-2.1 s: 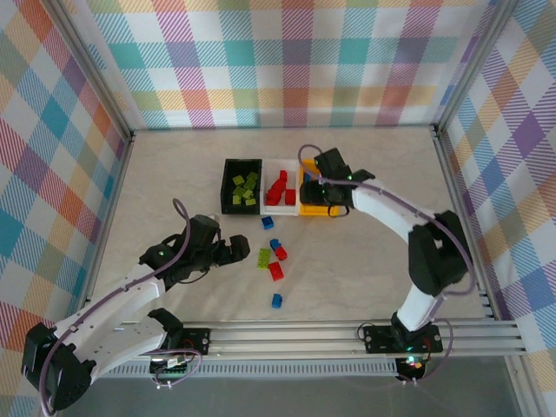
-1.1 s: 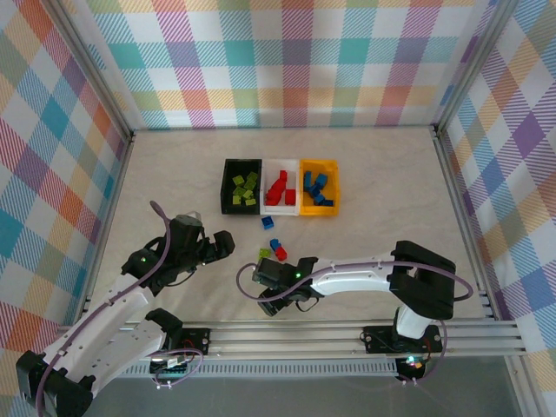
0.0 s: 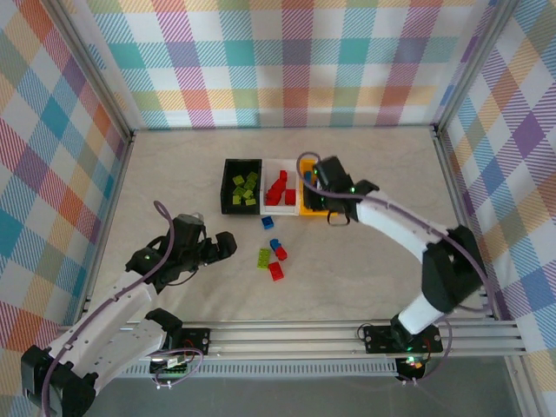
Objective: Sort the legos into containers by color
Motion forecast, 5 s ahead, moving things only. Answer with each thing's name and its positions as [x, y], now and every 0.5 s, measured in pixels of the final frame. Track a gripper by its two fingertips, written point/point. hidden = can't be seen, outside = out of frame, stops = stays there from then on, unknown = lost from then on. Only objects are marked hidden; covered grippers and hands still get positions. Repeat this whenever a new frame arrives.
small red lego brick: [281, 253] [281, 253] hidden hidden hidden hidden hidden [274, 181] stops
robot's left gripper: [202, 253]/[230, 242] [204, 254]/[232, 243] [205, 254]/[232, 243] [204, 254]/[232, 244] [205, 254]/[233, 244] [208, 254]/[236, 243] [212, 256]/[239, 245] [240, 260]/[266, 257] [263, 273]/[284, 273] [278, 265]/[294, 268] [276, 266]/[286, 270]
robot's right gripper: [308, 199]/[318, 199] [307, 185]/[326, 185] [283, 250]/[302, 243] [276, 256]/[289, 250] [283, 257]/[290, 254] [289, 219]/[296, 217] [277, 183]/[292, 181] [302, 212]/[320, 211] [316, 227]/[334, 227] [324, 227]/[342, 227] [326, 226]/[344, 228]

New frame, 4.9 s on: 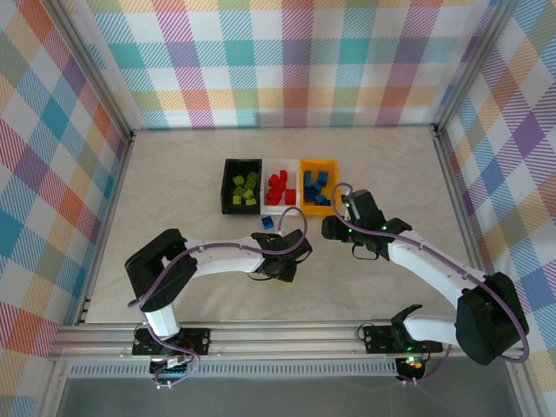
long green lego brick: hidden [263, 255] [263, 255] [263, 255] hidden hidden hidden hidden hidden [243, 187] [243, 187]
robot's left gripper: [277, 268]/[287, 271] [272, 215]/[282, 215] [278, 178]/[294, 177] [264, 200]/[290, 201] [244, 256]/[268, 258] [248, 257]/[263, 259] [250, 254]/[259, 256] [239, 197]/[247, 196] [236, 184]/[248, 182] [226, 194]/[255, 186] [212, 253]/[240, 242]
robot's right gripper: [326, 226]/[344, 228] [326, 226]/[344, 228] [325, 225]/[343, 227] [325, 223]/[343, 225] [324, 227]/[342, 230] [324, 227]/[342, 230] [324, 227]/[342, 230] [323, 227]/[342, 230] [320, 229]/[340, 232] [288, 241]/[308, 238] [268, 243]/[283, 239]

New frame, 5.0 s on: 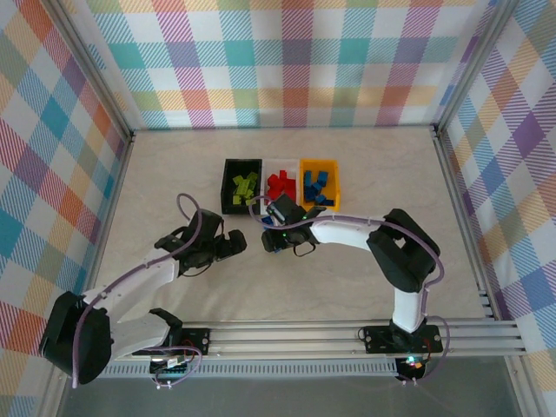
small blue lego brick: [275, 245] hidden hidden hidden hidden [328, 193] [327, 192] [327, 192] [327, 192] [327, 192] hidden
square blue lego brick: [268, 222] [268, 222] [268, 222] [268, 222] [268, 222] hidden hidden hidden hidden [313, 191] [313, 191]
robot's left gripper: [212, 253]/[240, 242] [212, 253]/[239, 241] [212, 252]/[239, 240] [211, 250]/[237, 238] [209, 250]/[236, 238] [206, 249]/[233, 237] [205, 249]/[232, 236] [205, 249]/[232, 236] [206, 250]/[232, 237] [206, 250]/[232, 237] [190, 226]/[219, 215]
robot's right gripper: [268, 243]/[283, 238] [274, 242]/[281, 240] [314, 189]/[322, 189] [319, 173]/[329, 174] [292, 187]/[315, 183] [261, 232]/[285, 225] [259, 225]/[278, 220] [270, 230]/[280, 227] [308, 200]/[318, 199] [304, 181]/[325, 183] [324, 194]/[354, 196]

